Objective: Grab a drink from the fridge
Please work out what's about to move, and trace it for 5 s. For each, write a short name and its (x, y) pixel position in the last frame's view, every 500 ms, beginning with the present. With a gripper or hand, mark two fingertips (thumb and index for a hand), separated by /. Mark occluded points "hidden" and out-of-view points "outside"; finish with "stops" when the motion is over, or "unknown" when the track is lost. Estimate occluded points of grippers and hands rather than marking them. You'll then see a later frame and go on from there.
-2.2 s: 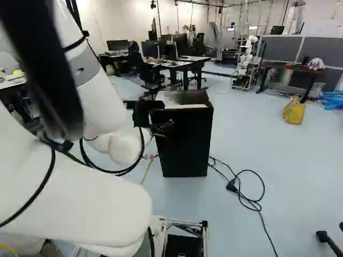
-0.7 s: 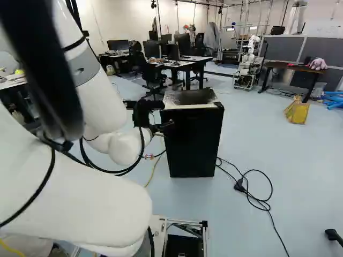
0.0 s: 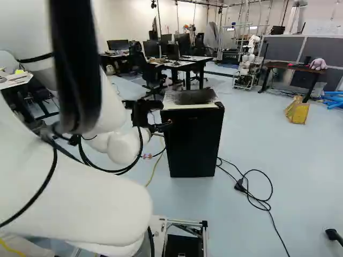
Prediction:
black gripper with orange fingertips: (154, 114)/(171, 122) (151, 114)/(168, 122) (146, 116)/(165, 123) (141, 117)/(163, 125) (140, 116)/(162, 123) (142, 114)/(163, 120) (146, 112)/(163, 118) (148, 110)/(165, 117) (151, 112)/(167, 118) (154, 114)/(168, 120) (156, 114)/(170, 121)

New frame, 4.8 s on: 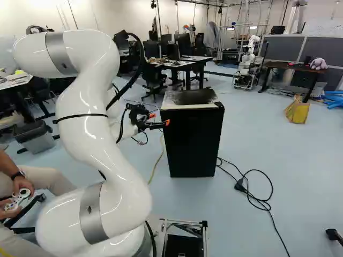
black mini fridge door: (192, 141) (192, 141) (192, 141) (192, 141) (193, 142) (194, 147) (195, 149) (195, 151) (196, 152) stops
black gripper with orange fingertips: (155, 115)/(169, 122) (156, 114)/(170, 121) (158, 114)/(171, 120) (160, 113)/(174, 120) (162, 114)/(177, 121) (164, 117)/(178, 125) (165, 122)/(180, 129) (166, 126)/(182, 134) (168, 129)/(185, 137) (170, 130)/(186, 138) (172, 131)/(189, 141)

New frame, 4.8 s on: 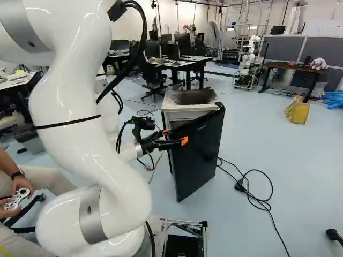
black mini fridge door: (197, 153) (198, 154) (200, 156) (202, 158) (204, 159) (206, 161) (209, 162) (212, 163) (216, 165) (222, 165) (229, 165)
black gripper with orange fingertips: (171, 131)/(188, 139) (175, 132)/(190, 142) (180, 134)/(193, 147) (185, 138)/(196, 153) (190, 141)/(198, 158) (195, 145)/(201, 164) (201, 145)/(206, 166) (209, 145)/(211, 168) (219, 145)/(219, 168) (230, 144)/(227, 168) (242, 144)/(236, 169)

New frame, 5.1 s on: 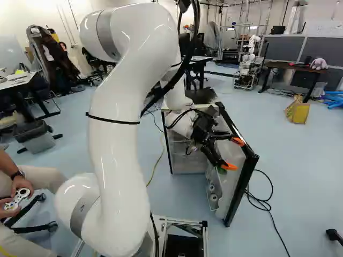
black gripper with orange fingertips: (244, 145)/(237, 169) (248, 145)/(241, 169) (237, 139)/(240, 162) (222, 134)/(230, 152) (206, 129)/(220, 143) (191, 124)/(210, 133) (186, 124)/(204, 132) (181, 124)/(198, 130) (178, 124)/(194, 130) (177, 126)/(193, 130) (175, 127)/(192, 130)
human hand on the right: (13, 195)/(31, 195) (13, 193)/(30, 195) (14, 193)/(30, 195) (14, 193)/(30, 195) (14, 194)/(30, 195) (14, 194)/(31, 195) (14, 194)/(31, 195) (14, 194)/(31, 195) (15, 193)/(31, 195) (18, 192)/(31, 194) (21, 191)/(32, 194)

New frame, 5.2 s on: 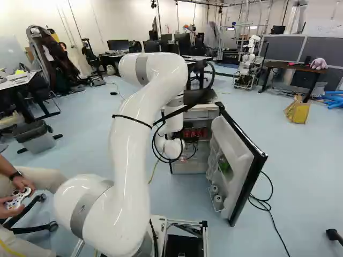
white game controller: (18, 198) (16, 201) (13, 204) stops
human hand on the left: (14, 198)/(24, 206) (11, 201)/(21, 209) (8, 204)/(18, 211) (7, 205)/(16, 213) stops
human hand on the right: (23, 190)/(32, 193) (18, 194)/(30, 196) (14, 198)/(27, 199) (11, 201)/(26, 201) (11, 201)/(26, 202) (11, 201)/(26, 202) (11, 202)/(26, 202) (11, 202)/(26, 202) (16, 199)/(27, 202) (16, 198)/(27, 202) (19, 198)/(26, 202)

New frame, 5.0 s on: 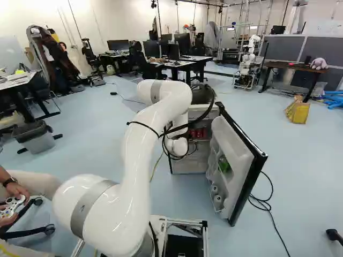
human hand on the right: (19, 198)/(26, 202) (19, 197)/(26, 202) (19, 197)/(26, 202) (19, 198)/(26, 202) (10, 201)/(26, 201) stops

